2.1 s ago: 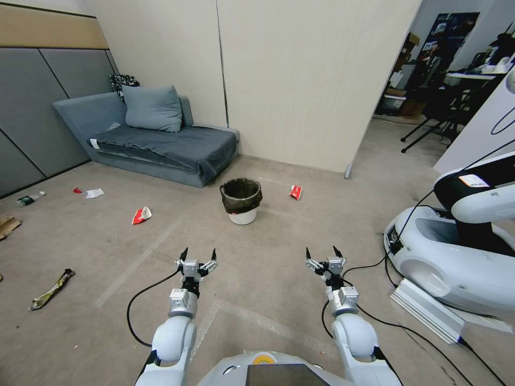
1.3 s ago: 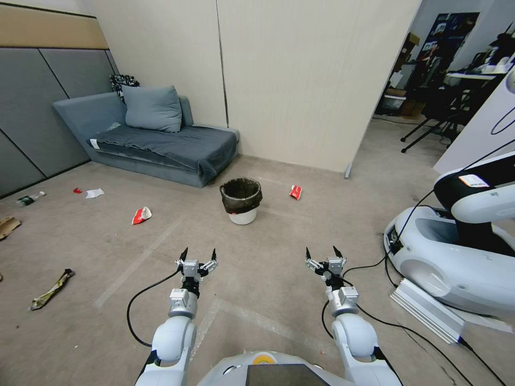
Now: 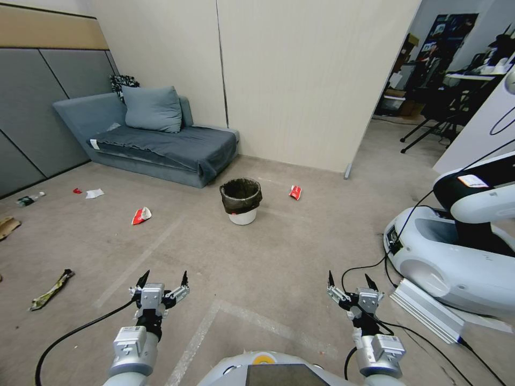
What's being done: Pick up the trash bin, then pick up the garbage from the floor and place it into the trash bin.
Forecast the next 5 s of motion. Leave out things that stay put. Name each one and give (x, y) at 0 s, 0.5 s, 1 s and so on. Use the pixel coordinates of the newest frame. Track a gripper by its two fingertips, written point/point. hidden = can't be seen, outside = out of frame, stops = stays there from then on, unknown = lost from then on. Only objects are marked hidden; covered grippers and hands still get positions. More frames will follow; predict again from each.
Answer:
white trash bin with black liner: (241, 201) (240, 203) (240, 209) (239, 218) (237, 230) (236, 242) (234, 259) (232, 278) (232, 287) stops
crushed red and white paper cup: (296, 192) (296, 194) (297, 198) (299, 205) (301, 214) (304, 223) (308, 234) (311, 247) (314, 253) stops
robot's left gripper: (151, 273)/(187, 273) (152, 273)/(188, 273) (153, 273)/(188, 273) (153, 273)/(188, 273) (153, 273)/(188, 273) (153, 272)/(188, 273) (152, 272)/(188, 272) (152, 272)/(188, 273) (154, 273)/(189, 273) (169, 274)/(200, 277) (188, 278)/(216, 283)

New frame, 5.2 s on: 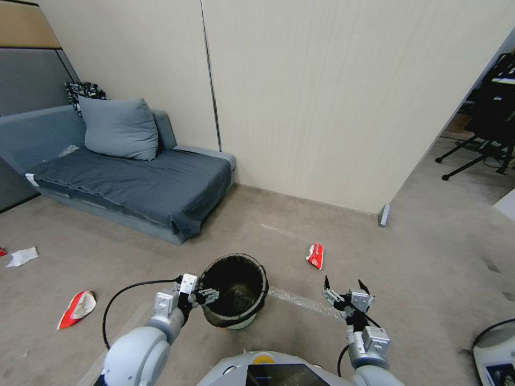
robot's left gripper: (193, 277)/(220, 283) (192, 276)/(218, 281) (188, 279)/(214, 283) (190, 279)/(215, 282) (191, 279)/(216, 282) (195, 280)/(213, 283) (203, 282)/(207, 282) (205, 281)/(208, 282) (205, 274)/(207, 274) (206, 268)/(208, 269) (208, 264)/(210, 264)

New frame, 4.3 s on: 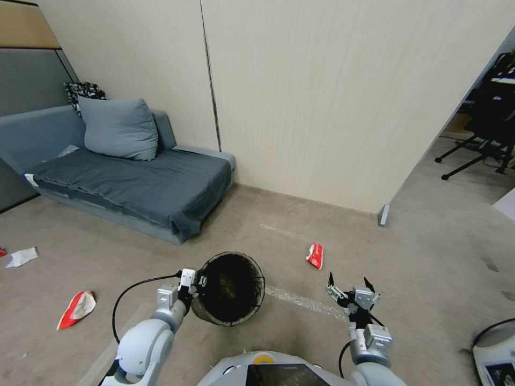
white trash bin with black liner: (229, 289) (231, 286) (234, 283) (237, 280) stops
crushed red and white paper cup: (315, 257) (315, 257) (315, 257) (315, 257) (315, 257) (319, 269) (322, 279) (326, 294) stops
robot's left gripper: (207, 271)/(209, 271) (207, 265)/(209, 265) (212, 262)/(213, 262) stops
robot's right gripper: (362, 279)/(330, 274) (365, 276)/(332, 271) (365, 275)/(332, 270) (364, 274)/(331, 269) (365, 273)/(332, 268) (364, 272)/(332, 267) (363, 273)/(330, 268) (362, 274)/(330, 269) (358, 279)/(328, 273) (348, 280)/(322, 273) (340, 284)/(317, 278)

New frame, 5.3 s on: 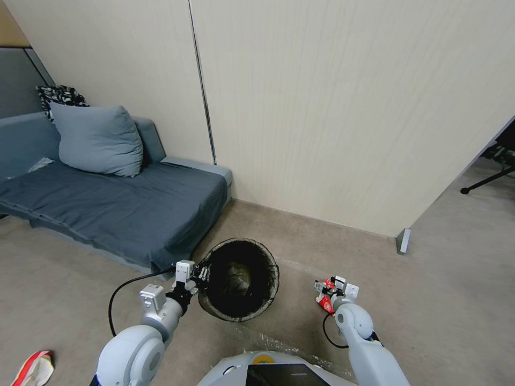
crushed red and white paper cup: (327, 298) (327, 298) (327, 297) (326, 295) (324, 294) (324, 290) (331, 250) (315, 233) (285, 232) (264, 251) (249, 269)
robot's right gripper: (337, 287)/(315, 280) (337, 292)/(316, 284) (335, 297)/(314, 288) (329, 292)/(318, 287) (323, 289)/(323, 289) (322, 287)/(322, 287) (331, 263)/(331, 263) (323, 219)/(323, 219) (287, 228)/(286, 228) (257, 250)/(257, 250) (250, 261)/(250, 261)

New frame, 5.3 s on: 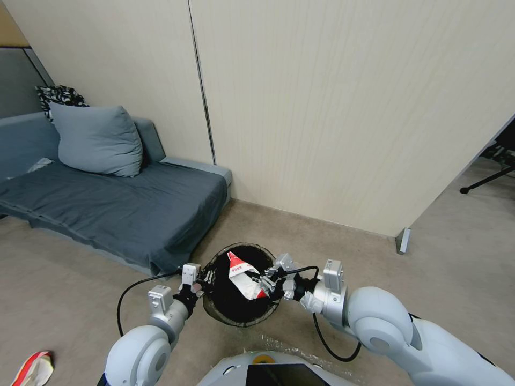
crushed red and white paper cup: (245, 277) (239, 294) (238, 299) (236, 301) (235, 300) (234, 298) (233, 297) (233, 300) stops
robot's right gripper: (248, 266)/(246, 268) (254, 266)/(239, 281) (279, 226)/(255, 242) (322, 203)/(293, 213) (354, 230)/(320, 233) (356, 257)/(322, 255) (359, 260)/(324, 258) (364, 265)/(329, 266) (362, 261)/(328, 261) (360, 259)/(327, 259) (354, 261)/(322, 261)

